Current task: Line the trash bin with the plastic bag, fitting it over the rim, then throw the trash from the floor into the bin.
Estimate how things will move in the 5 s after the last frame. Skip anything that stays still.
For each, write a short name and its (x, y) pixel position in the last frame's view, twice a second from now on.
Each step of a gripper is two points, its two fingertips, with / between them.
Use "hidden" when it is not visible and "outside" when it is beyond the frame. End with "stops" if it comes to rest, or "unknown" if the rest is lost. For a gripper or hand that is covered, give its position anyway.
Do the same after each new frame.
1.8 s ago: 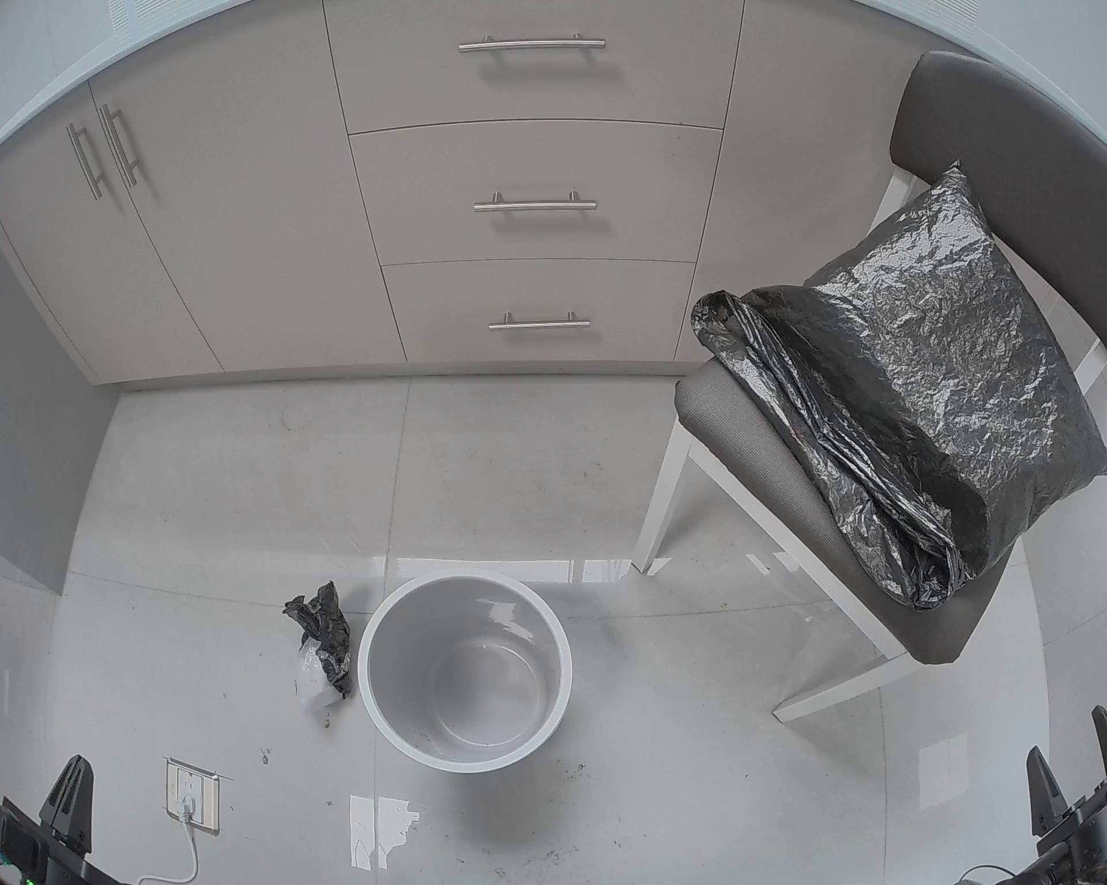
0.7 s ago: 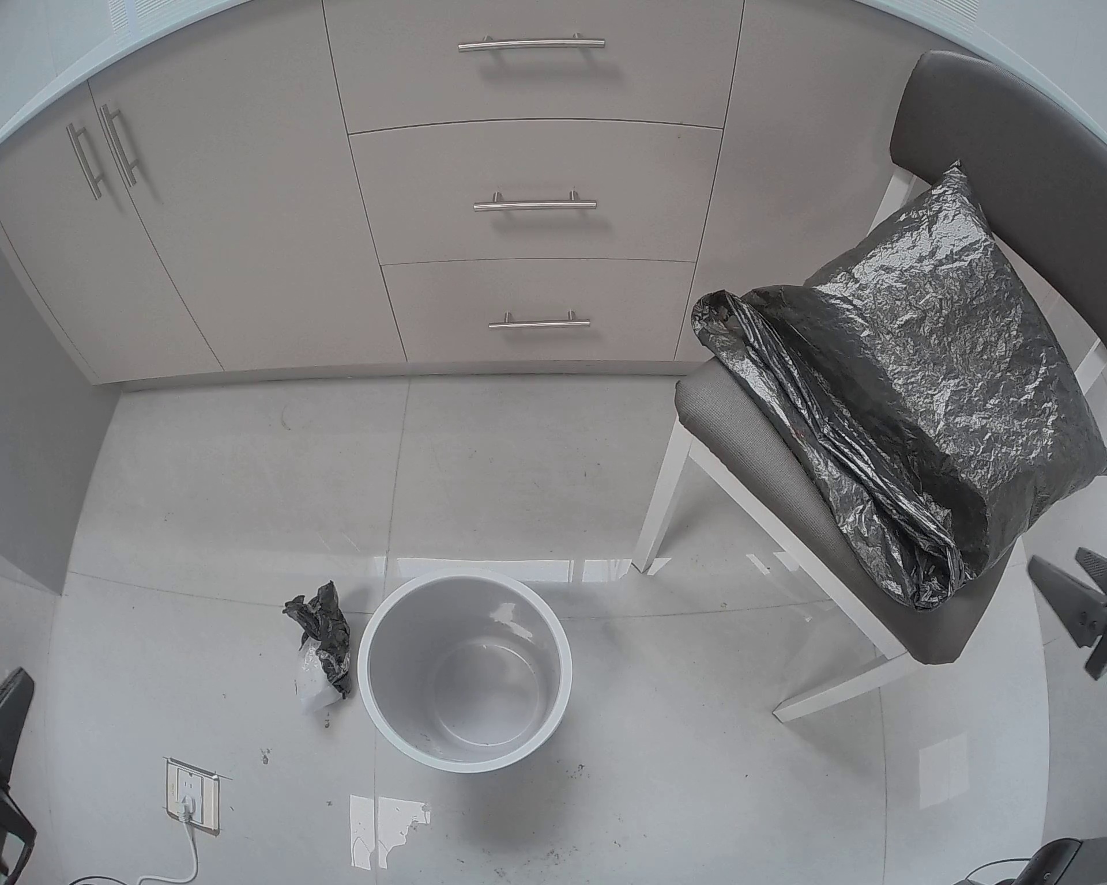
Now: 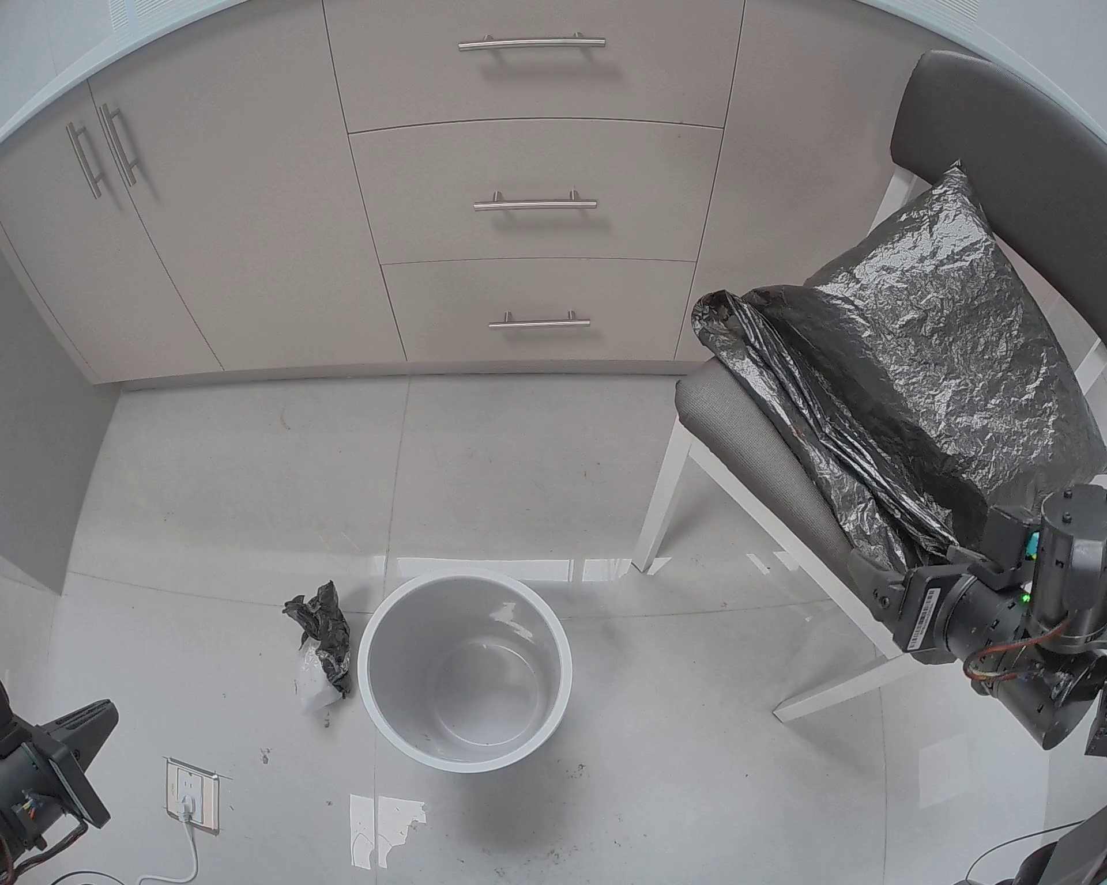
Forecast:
black plastic bag: (910, 384) (910, 384) (910, 384) (910, 384) (906, 378) (896, 359) (865, 349) (810, 346) (745, 311) (732, 295) (718, 279)
robot's left gripper: (111, 708)/(114, 709) (116, 713)/(119, 714) (117, 713)/(120, 714) (118, 714)/(121, 715) (123, 721)/(126, 722) (118, 713)/(120, 714) (119, 559)/(122, 560) (300, 533)/(304, 533) (424, 536)/(430, 536) (408, 523)/(524, 530) (468, 502)/(596, 502)
robot's right gripper: (859, 546)/(952, 544) (926, 527)/(1009, 528) (909, 539)/(991, 543) (919, 537)/(1000, 545) (936, 536)/(955, 540) (922, 480)/(925, 481) (937, 351)/(940, 353) (924, 111)/(927, 116) (845, 54)/(850, 58) (809, 10)/(815, 16) outside

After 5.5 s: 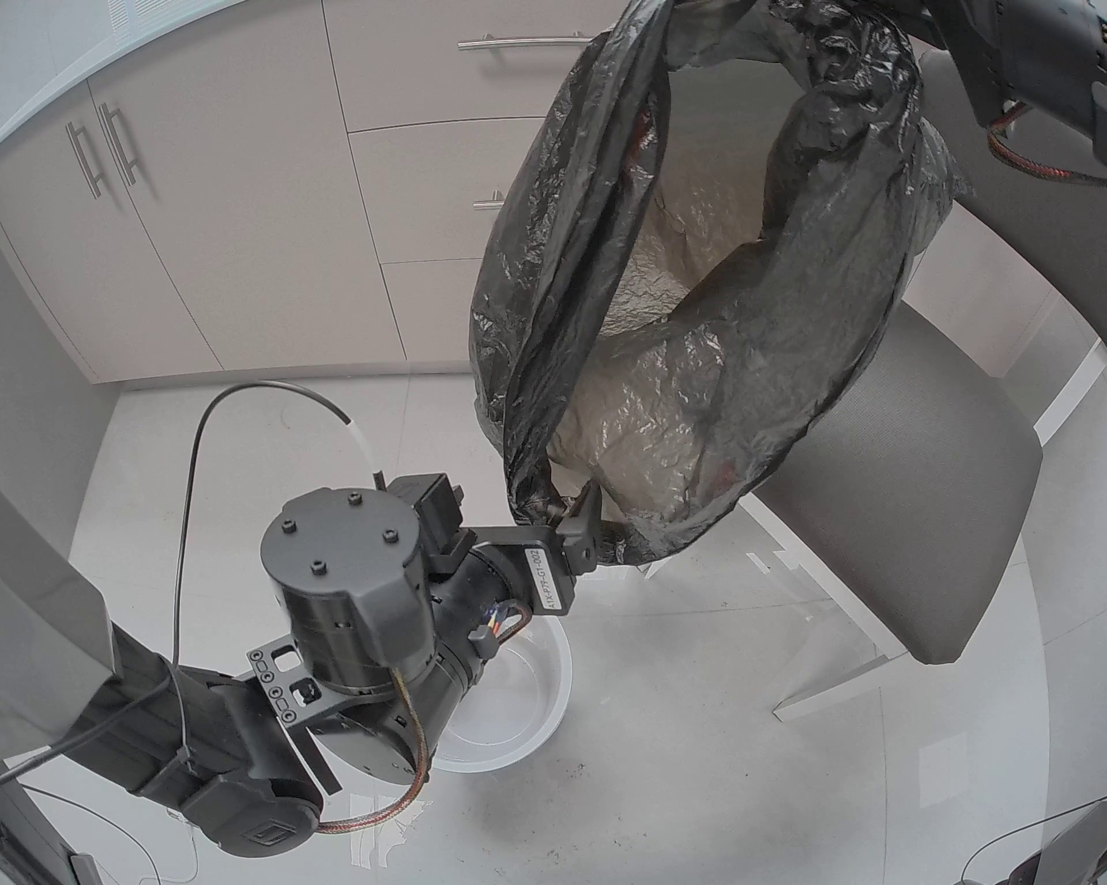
black plastic bag: (704, 263) (711, 261) (643, 322) (581, 425) (525, 534) (470, 644) (435, 691) (405, 720) (383, 731) (396, 706) (414, 677)
robot's left gripper: (461, 496)/(590, 489) (465, 490)/(566, 481) (481, 491)/(488, 491) (358, 553)/(363, 553) (401, 690)/(406, 690) (345, 723)/(348, 723) (331, 751)/(334, 751) (309, 764)/(312, 764) (285, 782)/(288, 782) (281, 755)/(284, 756) (299, 700)/(302, 700)
robot's right gripper: outside outside (756, 48)/(763, 53) (671, 208)/(679, 210) (615, 369)/(623, 368) (518, 448)/(527, 445) (470, 556)/(480, 552) (412, 631)/(422, 628) (367, 680)/(377, 676) (403, 587)/(411, 585) (439, 541)/(446, 540)

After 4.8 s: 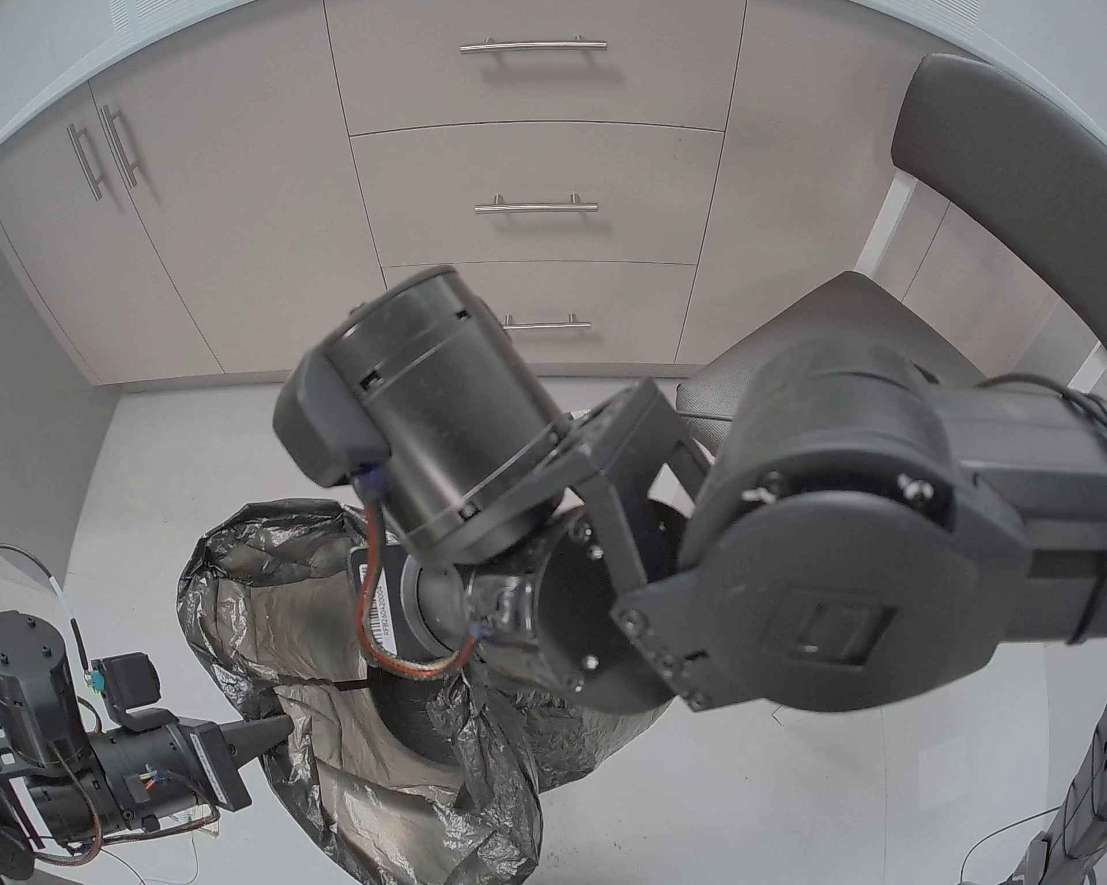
black plastic bag: (403, 691) (431, 655) (458, 619) (456, 636) (453, 653) (450, 657) (443, 669) (445, 670) (446, 671) (457, 667) (460, 666)
robot's left gripper: (287, 719)/(290, 719) (321, 662)/(324, 661) (330, 644)/(333, 644) (334, 650)/(337, 649) (348, 671)/(352, 671) (345, 690)/(349, 689) (341, 701)/(344, 700) (349, 700)/(352, 699) (352, 702)/(355, 702) (322, 699)/(392, 693) (274, 623)/(350, 615)
robot's right gripper: (421, 566)/(428, 566) (472, 473)/(479, 473) (492, 464)/(499, 464) (488, 496)/(494, 495) (499, 550)/(504, 549) (508, 557)/(514, 557) (512, 581)/(517, 580) (509, 583)/(514, 582) (514, 585)/(518, 584) stops

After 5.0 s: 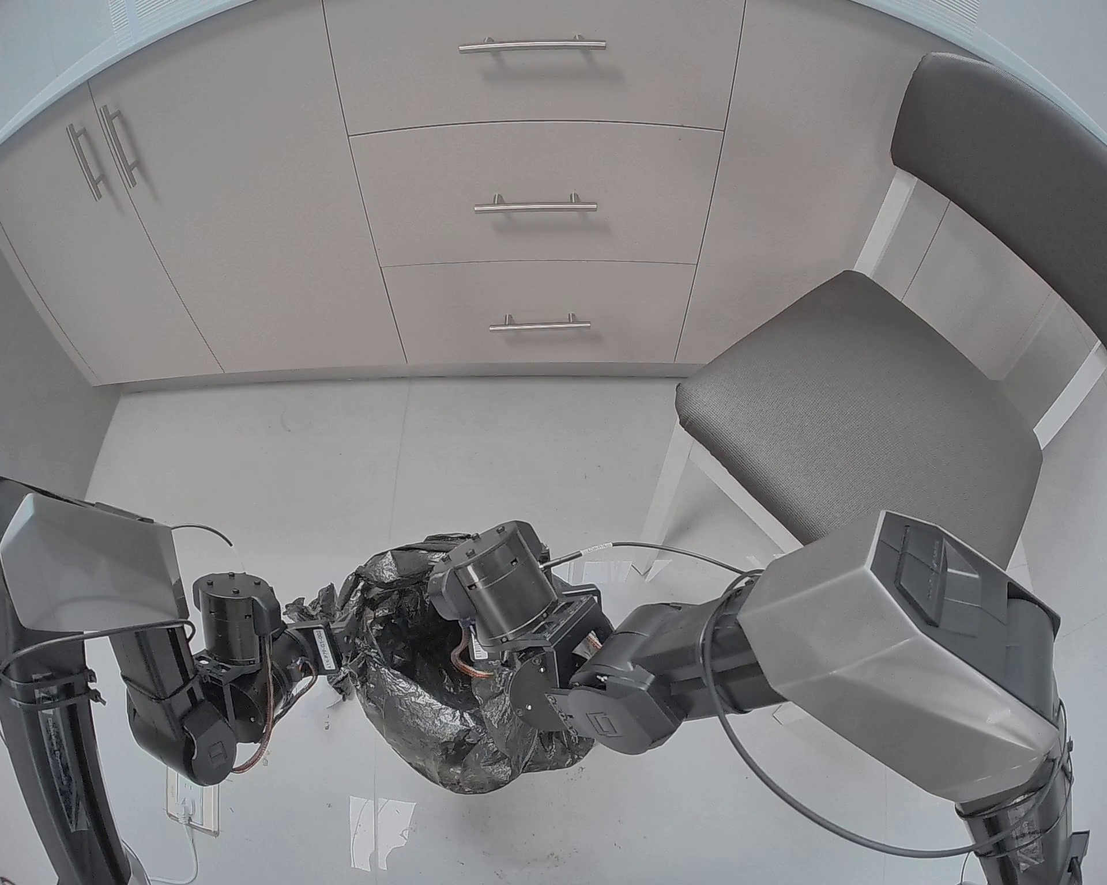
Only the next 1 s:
robot's left gripper: (274, 623)/(350, 615) (326, 594)/(407, 614) (345, 525)/(414, 566)

